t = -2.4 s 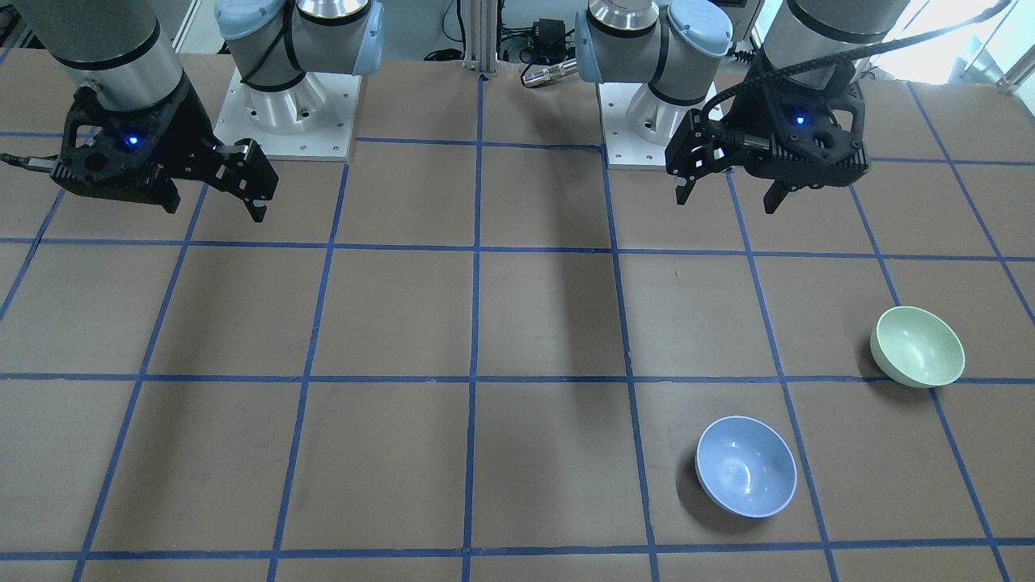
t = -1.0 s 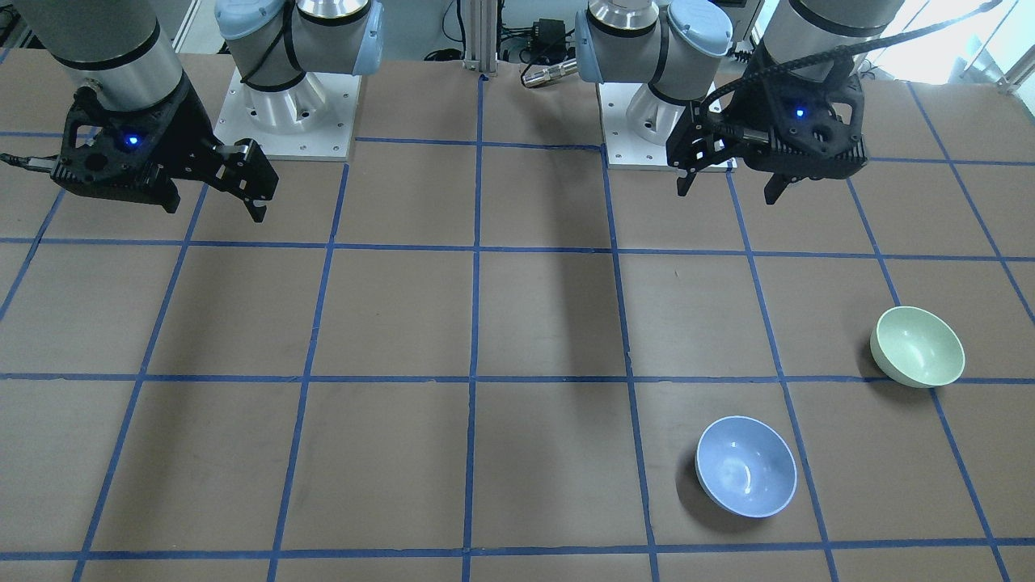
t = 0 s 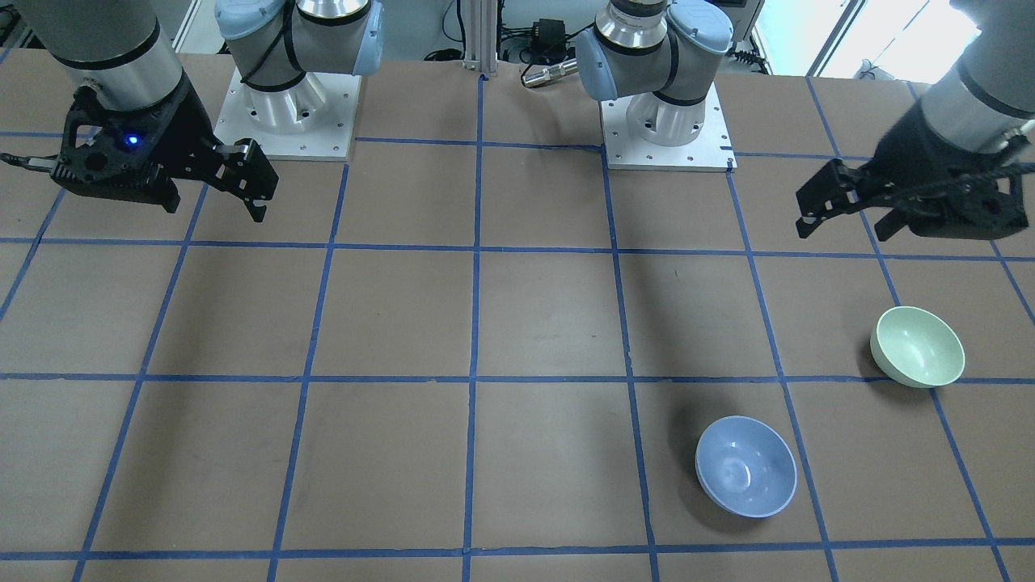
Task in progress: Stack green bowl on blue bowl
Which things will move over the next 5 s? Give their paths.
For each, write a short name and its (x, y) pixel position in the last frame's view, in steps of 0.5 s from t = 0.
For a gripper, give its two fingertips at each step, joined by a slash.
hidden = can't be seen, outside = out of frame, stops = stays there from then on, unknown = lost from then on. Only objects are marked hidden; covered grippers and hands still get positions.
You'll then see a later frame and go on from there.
robot's left gripper: (870, 235)/(798, 232) (937, 264)/(874, 263) (982, 305)/(923, 302) (1002, 330)/(947, 324) (992, 348)/(942, 340) (964, 354)/(919, 344) (953, 356)/(908, 345) (948, 359)/(906, 349) (937, 358)/(911, 351) (926, 355)/(921, 353) (933, 352)/(928, 351)

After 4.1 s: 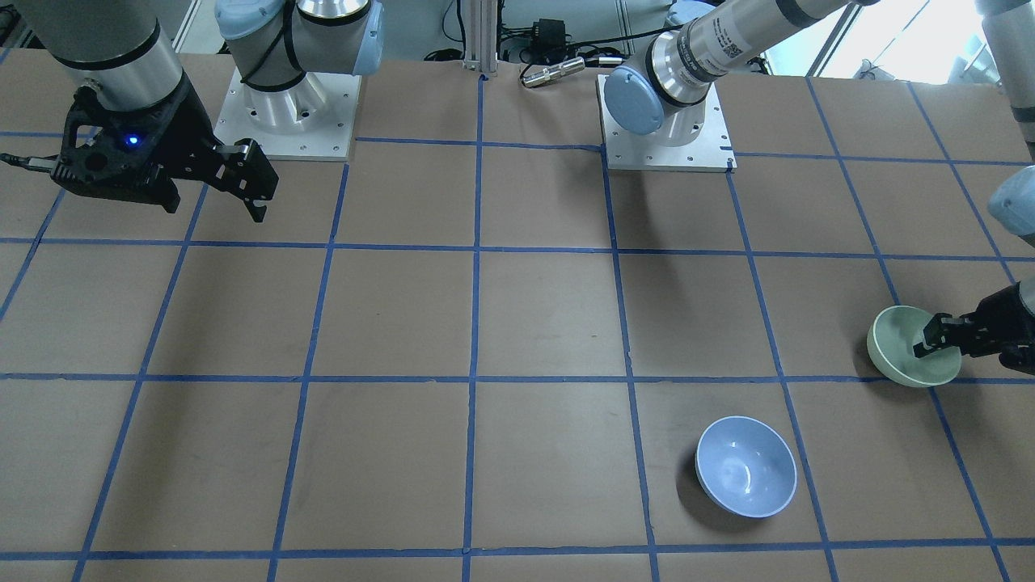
green bowl: (914, 346) (913, 342) (912, 337) (911, 344) (909, 355) (908, 365) (870, 394) (827, 425) (796, 447) (773, 462) (764, 464)
robot's left gripper: (932, 357)/(914, 353) (929, 354)/(923, 353) (933, 350)/(929, 349) (943, 342)/(938, 340) (962, 340)/(958, 339) (936, 374)/(932, 373) (878, 404)/(873, 404) (842, 427)/(837, 427) (812, 454)/(808, 454) (791, 464)/(787, 464) (785, 463)/(781, 463)

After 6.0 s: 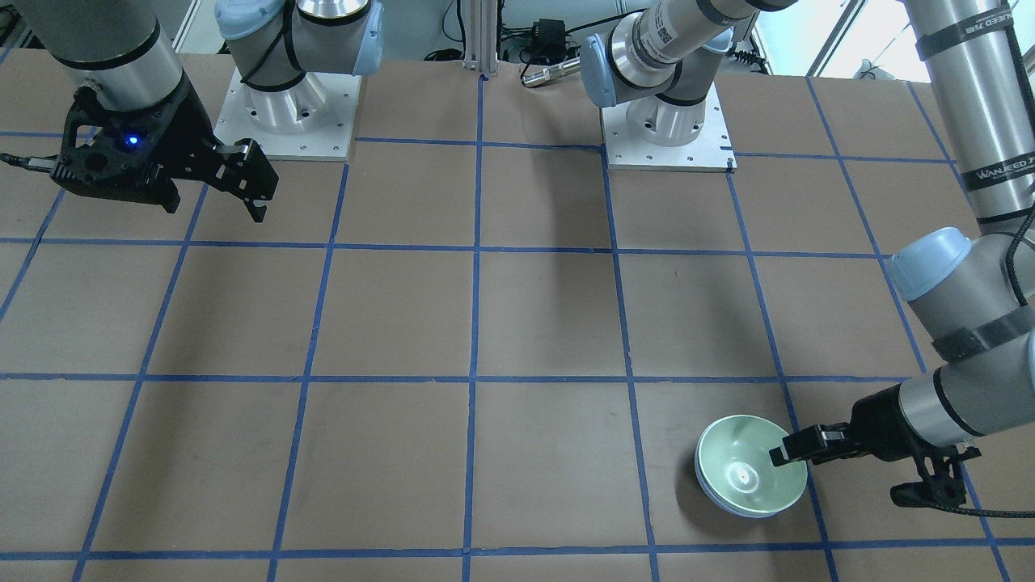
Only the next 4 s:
robot's left gripper: (805, 458)/(773, 459) (832, 439)/(781, 440) (807, 379)/(742, 378) (761, 295)/(686, 291) (750, 227)/(670, 222) (773, 215)/(691, 211) (777, 209)/(695, 206) (776, 201)/(695, 198) (781, 196)/(699, 194)

